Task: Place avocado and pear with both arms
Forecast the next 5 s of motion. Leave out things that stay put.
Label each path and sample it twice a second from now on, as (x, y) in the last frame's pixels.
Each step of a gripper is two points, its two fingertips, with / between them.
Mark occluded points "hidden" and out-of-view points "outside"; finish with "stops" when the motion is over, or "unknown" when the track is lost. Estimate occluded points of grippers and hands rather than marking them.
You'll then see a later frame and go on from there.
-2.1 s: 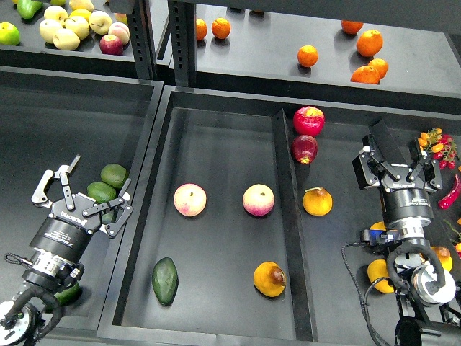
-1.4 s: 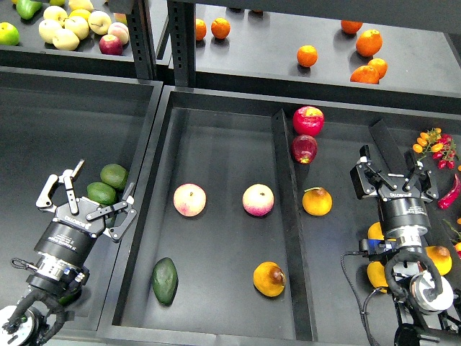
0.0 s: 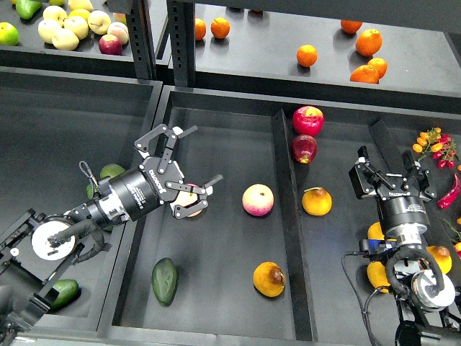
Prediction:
robot's left gripper: (223, 153)/(234, 201) (247, 204)/(227, 243) (218, 240)/(179, 254) (195, 260)/(155, 265) (189, 270)/(149, 273) (183, 276)/(144, 280) (187, 281)/(148, 285) (181, 283)/(144, 286) (173, 277)/(143, 281) (166, 282)/(147, 284) (162, 283)/(155, 285)
robot's right gripper: (406, 157)/(367, 151) (417, 149)/(378, 142) (412, 149)/(373, 142) (410, 147)/(371, 140) (409, 149)/(370, 142) (409, 148)/(370, 142) (406, 149)/(367, 143) stops

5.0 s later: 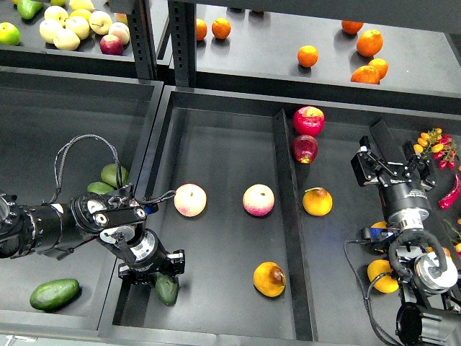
dark green avocado: (166, 283) (172, 276) (176, 237) (114, 221) (83, 233) (57, 257) (56, 271) (60, 279) (69, 281) stops
green avocado: (54, 295) (54, 295) (54, 295) (54, 295) (54, 295) (53, 296) (49, 299) (45, 299) stops
robot's left gripper: (162, 283)/(155, 285) (175, 255)/(168, 256) (154, 231)/(147, 233) (111, 220)/(103, 223) (58, 244)/(50, 247) (54, 260)/(44, 264) (61, 273)/(43, 280) (66, 274)/(32, 288) (70, 266)/(29, 282) (91, 214)/(56, 236) (142, 126)/(138, 168)
robot's right gripper: (404, 150)/(365, 145) (399, 152)/(361, 147) (398, 152)/(360, 148) (386, 148)/(346, 146) (386, 147)/(346, 145) (387, 146)/(347, 144) (386, 148)/(346, 146) (385, 149)/(345, 147) (381, 150)/(342, 149) (373, 152)/(334, 152) (358, 139)/(318, 144)

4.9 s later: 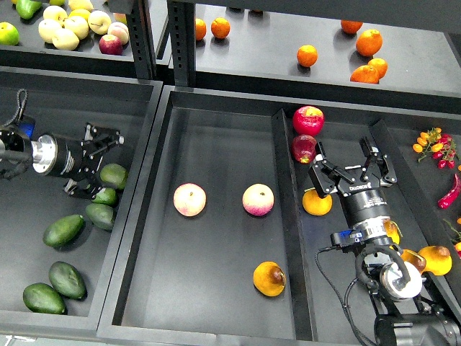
robot's left gripper: (131, 149)/(118, 187) (154, 35)/(184, 75) (148, 80)/(183, 108) (133, 102)/(168, 128) (129, 101)/(165, 127) (140, 98)/(176, 127) (146, 100)/(182, 131) (152, 106)/(187, 137) (155, 109)/(190, 141) (156, 112)/(191, 144) (156, 114)/(191, 146)
robot's right gripper: (360, 143)/(320, 148) (329, 126)/(291, 142) (331, 137)/(304, 172) (322, 192)/(314, 235) (315, 218)/(317, 260) (299, 250)/(306, 292) (286, 257)/(294, 297) (287, 256)/(293, 295) (277, 260)/(282, 293) (277, 262)/(280, 289) (279, 267)/(281, 284)

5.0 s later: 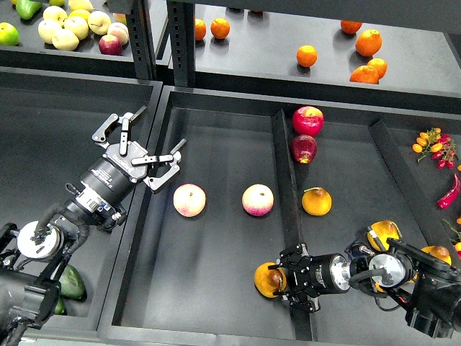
yellow pear: (270, 280) (270, 279) (286, 266) (311, 258) (336, 271) (351, 289) (346, 294) stops
robot's left gripper: (156, 114)/(191, 145) (157, 114)/(191, 146) (158, 114)/(192, 146) (171, 122)/(204, 157) (177, 126)/(208, 161) (178, 126)/(209, 162) (179, 126)/(210, 162) (180, 126)/(211, 163) (184, 132)/(214, 170) (180, 137)/(210, 174) (159, 125)/(192, 158)
robot's right gripper: (279, 267)/(281, 284) (281, 273)/(281, 277) (276, 237)/(276, 241) (319, 239)/(319, 243) (352, 272)/(352, 278) (363, 282)/(363, 289) (357, 282)/(358, 300) (361, 273)/(362, 307) (357, 227)/(352, 264) (317, 163)/(293, 193) (314, 162)/(284, 182)

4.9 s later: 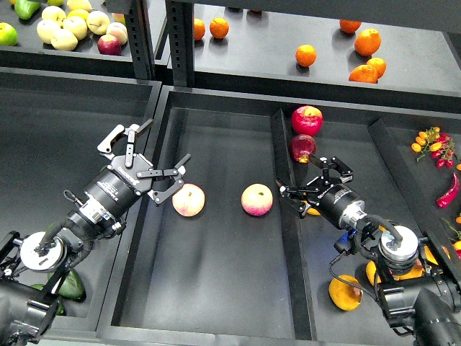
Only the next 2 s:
robot's left gripper: (165, 128)/(197, 162) (120, 128)/(159, 153) (102, 115)/(146, 137) (85, 135)/(130, 153) unknown
robot's right gripper: (310, 163)/(280, 182) (309, 144)/(276, 165) (340, 111)/(301, 126) (343, 151)/(302, 162) unknown

